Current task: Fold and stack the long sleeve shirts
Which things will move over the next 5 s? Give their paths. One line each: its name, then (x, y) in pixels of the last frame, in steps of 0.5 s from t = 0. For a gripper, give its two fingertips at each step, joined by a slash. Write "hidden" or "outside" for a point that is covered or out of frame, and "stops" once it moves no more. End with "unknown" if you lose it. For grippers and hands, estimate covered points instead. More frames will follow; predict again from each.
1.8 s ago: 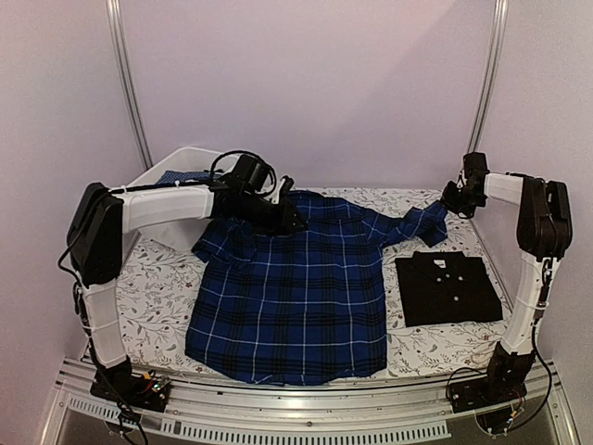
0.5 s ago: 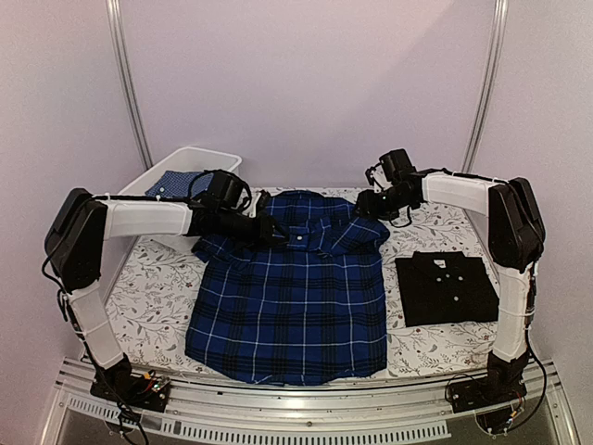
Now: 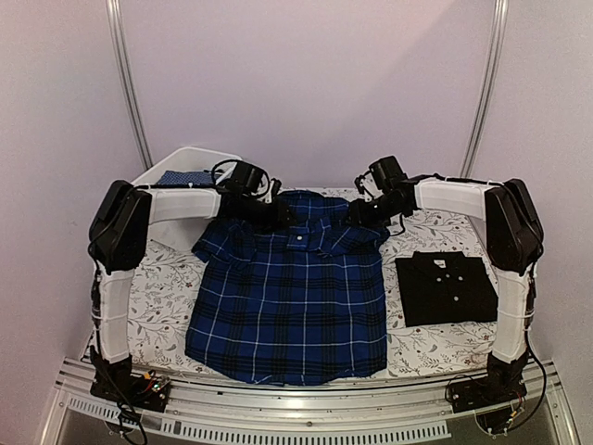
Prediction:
blue plaid long sleeve shirt: (290, 291) (290, 291) (290, 291) (290, 288) (291, 284) (300, 280) (303, 279) (297, 278) (284, 272) (281, 274) (281, 276)
robot's left gripper: (286, 226)/(298, 222) (286, 235)/(299, 231) (298, 228)/(298, 228) (299, 178)/(300, 177) (307, 148)/(307, 148) (316, 127)/(316, 127) (314, 129)/(314, 129) (308, 126)/(308, 126) (226, 108)/(226, 107) (218, 147)/(218, 147) (214, 132)/(214, 132)
robot's right gripper: (346, 222)/(361, 223) (362, 226)/(378, 228) (372, 243)/(389, 245) (372, 301)/(392, 302) (374, 315)/(381, 316) (396, 294)/(405, 296) (395, 328)/(411, 329) (392, 330)/(392, 330) (337, 334)/(337, 334) (318, 338)/(320, 338) (311, 345)/(330, 338)

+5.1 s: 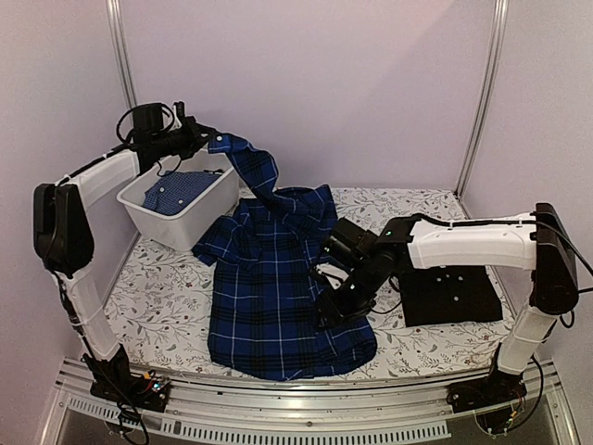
blue plaid long sleeve shirt: (281, 275) (281, 276) (281, 276) (281, 276) (281, 276) (280, 278) (281, 286) stops
robot's left gripper: (215, 133)/(215, 132) (219, 134)/(219, 134) (219, 134)/(220, 134) (223, 133)/(223, 133) (225, 133)/(225, 133) (226, 131)/(226, 131) (242, 151)/(242, 151) (275, 182)/(275, 181) (281, 181)/(281, 181) (281, 190)/(281, 189) (271, 229)/(278, 215)
robot's right gripper: (318, 328)/(337, 322) (365, 352)/(379, 346) (366, 348)/(374, 345) (369, 361)/(374, 359) (364, 346)/(376, 340) (367, 356)/(367, 356) (354, 306)/(378, 301) (298, 203)/(322, 210) (277, 232)/(301, 233) (306, 203)/(307, 203) (350, 273)/(354, 271)

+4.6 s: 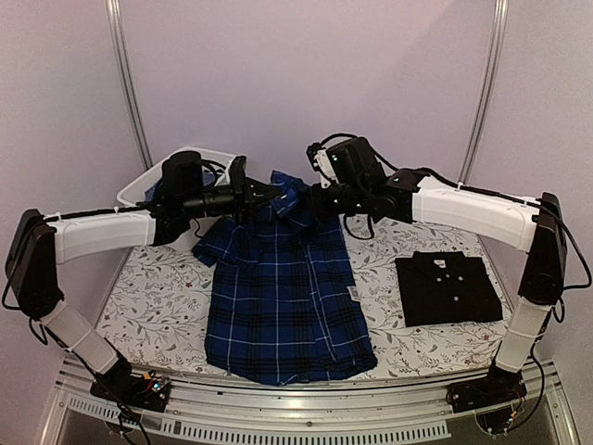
robot's left gripper: (281, 193)/(282, 193) (270, 229)/(278, 217) (289, 243)/(297, 236) (300, 249)/(307, 241) (306, 246)/(313, 236) (300, 249)/(306, 239) (285, 250)/(288, 245) (274, 246)/(279, 241) (257, 228)/(265, 228) (267, 219)/(275, 225) (269, 225)/(269, 225)
robot's right gripper: (308, 199)/(309, 199) (356, 292)/(366, 286) (363, 307)/(385, 302) (343, 319)/(361, 316) (338, 308)/(341, 307) (346, 268)/(347, 268) (273, 148)/(273, 148) (258, 175)/(259, 174) (257, 176)/(257, 176) (259, 179)/(259, 178) (270, 205)/(271, 205)

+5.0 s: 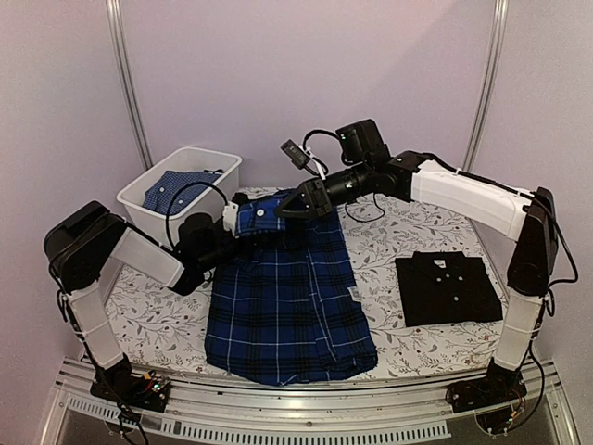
robot's left gripper: (269, 228)/(269, 228) (272, 247)/(279, 251) (268, 249)/(276, 255) (263, 238)/(269, 237) (266, 252)/(273, 249) (272, 250)/(276, 248) (277, 252)/(280, 251) (288, 230)/(293, 229) (319, 216)/(324, 215) (304, 204)/(310, 202) (306, 172)/(323, 172)
robot's right gripper: (276, 213)/(277, 213) (335, 298)/(336, 297) (339, 299)/(355, 296) (316, 215)/(331, 218) (317, 226)/(331, 231) (315, 213)/(315, 213) (319, 200)/(332, 205) (330, 209)/(345, 212) (353, 227)/(367, 230) (349, 260)/(368, 262) (356, 310)/(375, 309)

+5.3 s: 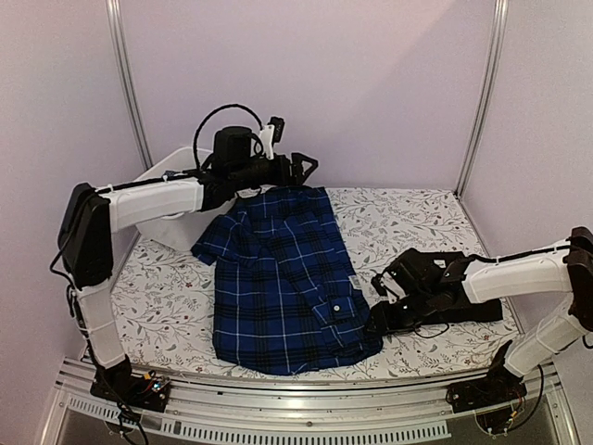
blue plaid long sleeve shirt: (286, 286) (294, 292) (297, 299) (297, 299) (298, 299) (299, 300) (301, 301) stops
robot's left gripper: (288, 163)/(315, 164) (241, 227)/(270, 225) (186, 261)/(216, 250) (190, 262)/(207, 254) (199, 256)/(207, 253) (221, 228)/(221, 228) (283, 209)/(283, 209) (277, 235)/(305, 243) (215, 217)/(246, 210) (185, 224)/(218, 216) (187, 230)/(220, 224)
robot's right gripper: (363, 332)/(379, 331) (384, 352)/(384, 352) (369, 337)/(391, 339) (370, 281)/(392, 283) (368, 277)/(388, 278) (363, 276)/(383, 277) (353, 265)/(373, 267) (340, 252)/(359, 254) (305, 263)/(326, 261) (297, 272)/(317, 268) (302, 273)/(320, 271)

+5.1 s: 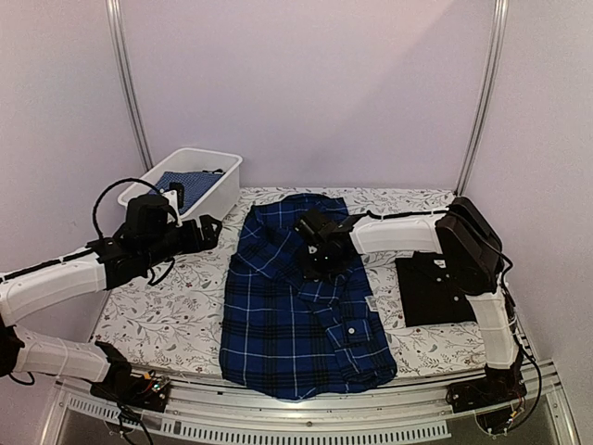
robot's left gripper: (188, 230)/(221, 225) (191, 235)/(223, 230) (194, 252)/(225, 245) (198, 257)/(229, 250) (198, 257)/(229, 250) (199, 259)/(230, 251) (200, 263)/(231, 255) (205, 271)/(234, 263) (218, 312)/(238, 308) (217, 356)/(236, 353) (235, 353)/(235, 353)
robot's right gripper: (305, 273)/(321, 271) (317, 271)/(317, 271) (295, 279)/(317, 273) (293, 297)/(316, 288) (300, 294)/(314, 289) (300, 297)/(315, 290) (304, 292)/(312, 289) (309, 277)/(309, 277) (331, 187)/(331, 187) (324, 157)/(324, 157) (324, 142)/(324, 142)

